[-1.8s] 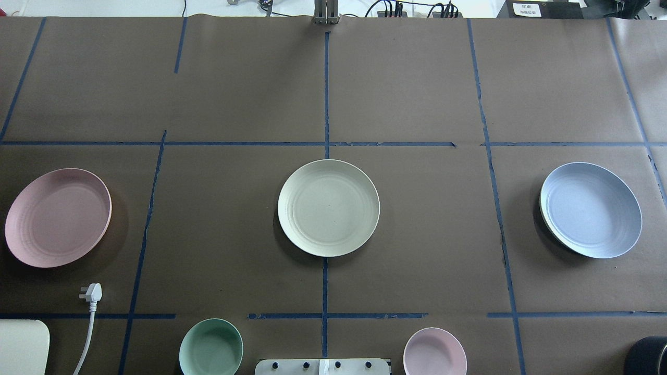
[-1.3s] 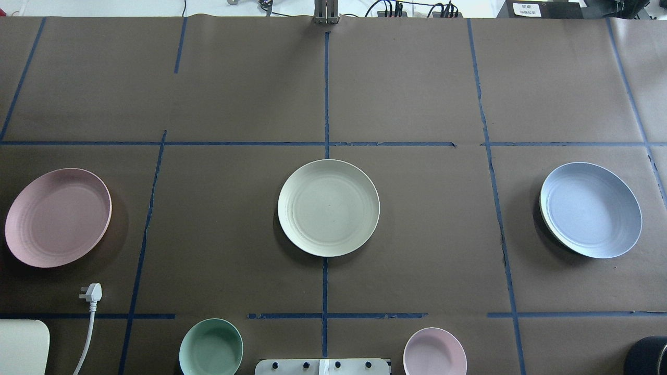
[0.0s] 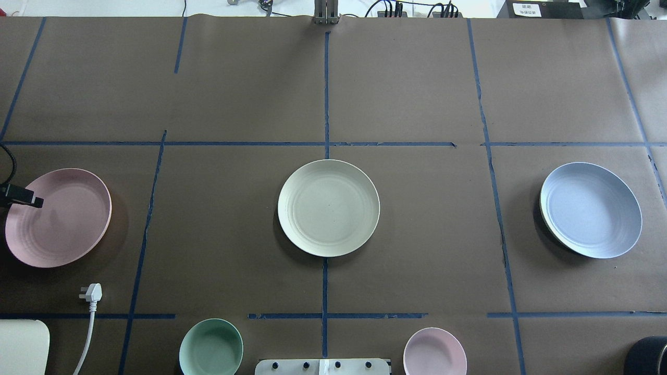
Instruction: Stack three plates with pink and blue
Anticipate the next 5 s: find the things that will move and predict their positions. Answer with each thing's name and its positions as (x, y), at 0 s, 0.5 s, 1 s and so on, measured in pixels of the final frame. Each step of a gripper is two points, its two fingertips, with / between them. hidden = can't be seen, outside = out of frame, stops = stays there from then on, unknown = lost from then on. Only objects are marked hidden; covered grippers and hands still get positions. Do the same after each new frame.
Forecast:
pink plate: (58, 218) (73, 217) (106, 197) (192, 167) (269, 176) (301, 193) (329, 207) stops
robot's left gripper: (12, 202)/(42, 202) (28, 217)/(34, 217) (58, 199)/(59, 199) (143, 163)/(144, 163) (243, 190)/(244, 190) (279, 213)/(281, 213) (263, 207)/(284, 204) (154, 158)/(191, 163) outside outside outside
robot's right gripper: outside outside outside outside outside outside outside outside outside outside (632, 190)/(665, 192)

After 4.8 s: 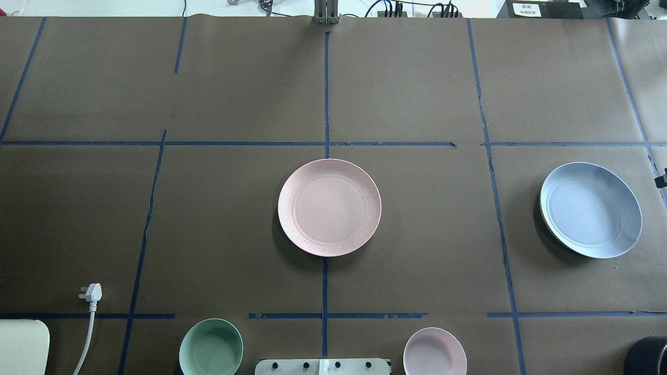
blue plate: (591, 209) (591, 209) (559, 192) (524, 172) (484, 155) (398, 173) (338, 193) (327, 204) stops
robot's right gripper: (654, 182)/outside (614, 200)/(643, 202) (614, 207)/(624, 208) (605, 200)/(607, 201) (526, 160)/(528, 161) (437, 173)/(438, 174) (380, 203)/(382, 204) (371, 207)/(383, 210) (409, 168)/(446, 176) (547, 136)/(585, 130) outside

